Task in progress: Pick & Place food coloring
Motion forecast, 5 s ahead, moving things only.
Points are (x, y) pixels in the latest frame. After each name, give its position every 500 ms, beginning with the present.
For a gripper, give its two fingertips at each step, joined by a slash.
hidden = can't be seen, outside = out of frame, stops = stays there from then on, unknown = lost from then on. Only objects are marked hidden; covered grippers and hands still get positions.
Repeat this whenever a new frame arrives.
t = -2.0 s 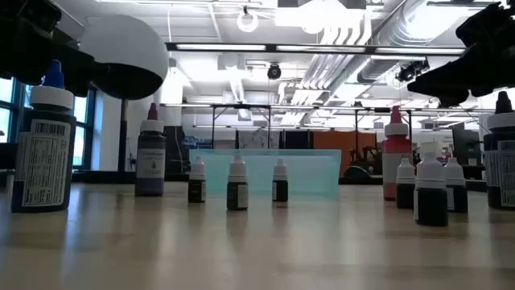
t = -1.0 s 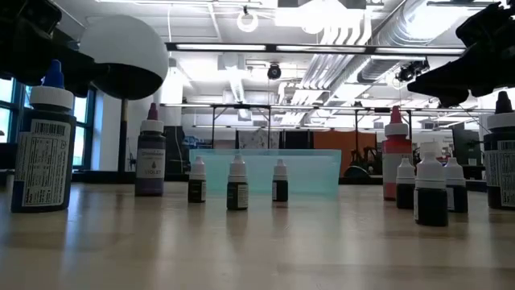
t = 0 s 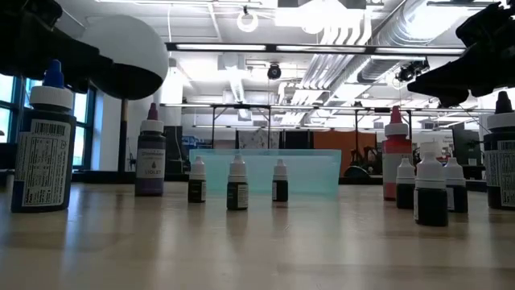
violet food coloring bottle: (150, 154) (150, 154) (150, 154) (150, 154) (147, 153) (146, 153) (149, 152) (178, 124) (223, 107) (236, 146) (232, 154)
robot's left gripper: (112, 63)/(101, 55) (119, 54)/(110, 46) (154, 72)/(147, 64) (161, 112)/(156, 108) (166, 109)/(162, 105) (158, 101)/(150, 94) (160, 118)/(152, 113) (185, 73)/(184, 72) (239, 73)/(240, 72) (237, 131)/(238, 131) (232, 137)/(236, 137)
robot's right gripper: (416, 82)/(409, 87) (416, 82)/(409, 87) (415, 79)/(408, 84) (415, 14)/(408, 23) outside/(402, 9) (361, 49)/(358, 58) (357, 43)/(355, 51) (357, 43)/(355, 51) (357, 41)/(355, 50) (357, 40)/(355, 49) (356, 49)/(354, 57)

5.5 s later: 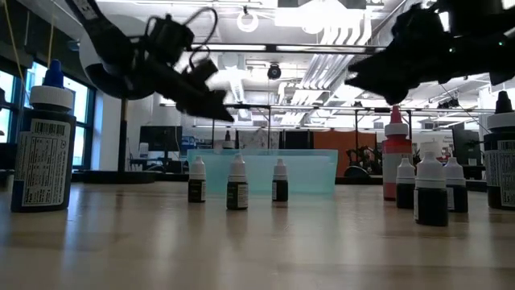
pink food coloring bottle: (397, 158) (397, 158) (395, 156) (377, 135) (307, 81) (255, 143) (247, 162) stops
robot's left gripper: (227, 118)/(233, 119) (214, 69)/(217, 64) (213, 70)/(216, 65) (213, 70)/(216, 65) (216, 61)/(219, 56) stops
robot's right gripper: (347, 73)/(343, 85) (358, 100)/(345, 108) (361, 121)/(355, 123) (349, 94)/(347, 95) (294, 45)/(294, 45) (230, 125)/(231, 125) (232, 136)/(234, 136) (235, 100)/(241, 100) (310, 19)/(308, 30) (430, 42)/(427, 59) (505, 89)/(503, 101)

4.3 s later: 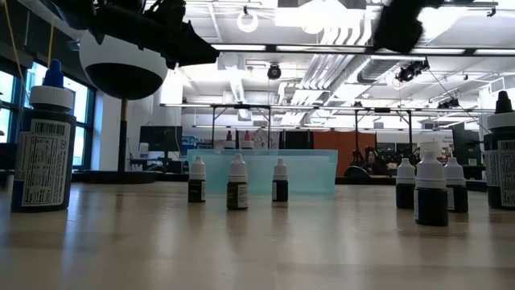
large black food coloring bottle: (505, 156) (505, 156) (505, 156) (509, 156) (510, 157) (513, 157) (377, 116) (273, 116) (271, 163) (269, 163) (266, 162)
robot's left gripper: (217, 60)/(220, 55) (217, 60)/(220, 55) (217, 60)/(220, 55) (216, 60)/(219, 55) (216, 60)/(219, 55) (216, 60)/(219, 55) (217, 58)/(220, 53) (211, 54)/(212, 51) (185, 49)/(179, 39) (162, 55)/(149, 41) (131, 71)/(108, 57)
robot's right gripper: (382, 33)/(377, 49) (477, 61)/(476, 78) (500, 92)/(495, 104) (499, 103)/(493, 111) (513, 106)/(506, 113) outside (366, 48)/(366, 51) (282, 105)/(283, 105) (275, 143)/(276, 143) (260, 141)/(261, 140) (269, 118)/(268, 115)

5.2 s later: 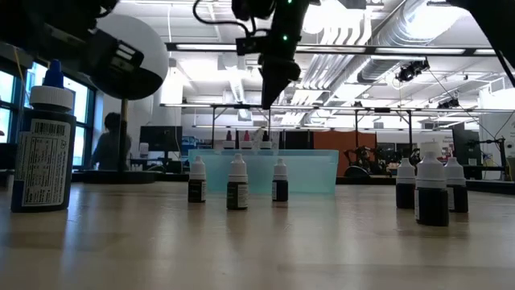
blue food coloring bottle: (46, 145) (90, 121) (134, 98) (179, 92) (226, 113) (274, 134) (281, 154) (279, 162) stops
robot's left gripper: (87, 68)/(48, 50) (71, 76)/(17, 61) (71, 79)/(70, 79) (224, 15)/(222, 15) (284, 54)/(284, 54) (289, 99)/(289, 99) (283, 125)/(283, 125) (279, 128)/(280, 128) (266, 92)/(267, 91) (157, 56)/(154, 50) (85, 96)/(73, 89)
robot's right gripper: (265, 109)/(265, 105) (259, 102)/(259, 99) (261, 101)/(261, 98) (322, 60)/(322, 58) (384, 96)/(387, 95) (367, 148)/(369, 147) (359, 145)/(361, 145) (354, 140)/(356, 140) (331, 112)/(332, 115) (282, 107)/(280, 112) (277, 120)/(272, 125)

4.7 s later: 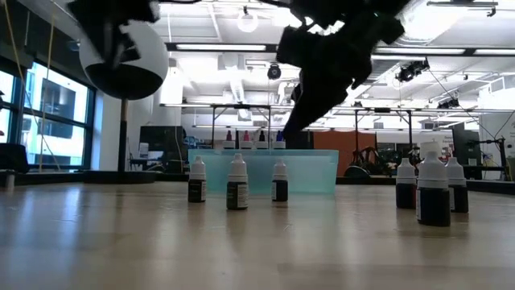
small dark bottle with white cap: (280, 182) (280, 182) (277, 173) (274, 159) hidden hidden hidden hidden hidden hidden hidden
robot's left gripper: (111, 68)/(105, 60) (86, 99)/(74, 92) (86, 99)/(74, 93) (93, 103)/(81, 98) (99, 105)/(89, 101) (99, 105)/(88, 101) (98, 105)/(88, 101) (1, 57)/outside outside outside outside
robot's right gripper: (286, 133)/(284, 136) (280, 152)/(275, 155) (274, 180)/(272, 180) (270, 108)/(271, 110) (296, 154)/(298, 153) (290, 168)/(293, 167) (287, 143)/(291, 141) (268, 111)/(272, 112) (268, 104)/(271, 106) (267, 98)/(271, 100) (267, 98)/(271, 101)

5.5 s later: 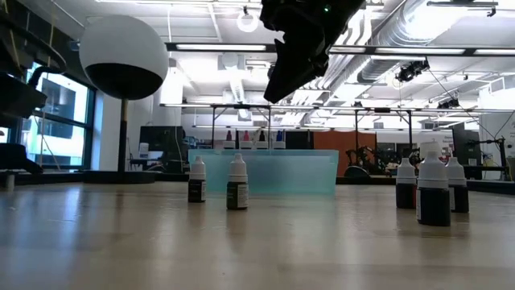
small dark bottle with white cap: (237, 184) (237, 184) (237, 184) (237, 184) (237, 184) (237, 184) (233, 184) (233, 184) (231, 177) (235, 150) (259, 110)
robot's left gripper: outside outside outside outside (184, 117)/(182, 119) (225, 145)/(225, 146) (227, 157)/(227, 159) (226, 141)/(227, 145) (226, 136)/(228, 140) (220, 136)/(222, 141) (221, 111)/(212, 104)
robot's right gripper: (267, 98)/(271, 101) (267, 98)/(271, 101) (267, 98)/(271, 101) (264, 96)/(269, 99) (274, 56)/(275, 61) (261, 93)/(257, 102) (234, 146)/(227, 152) (235, 136)/(227, 145) (223, 171)/(218, 177) (219, 123)/(218, 128) (257, 138)/(260, 138)

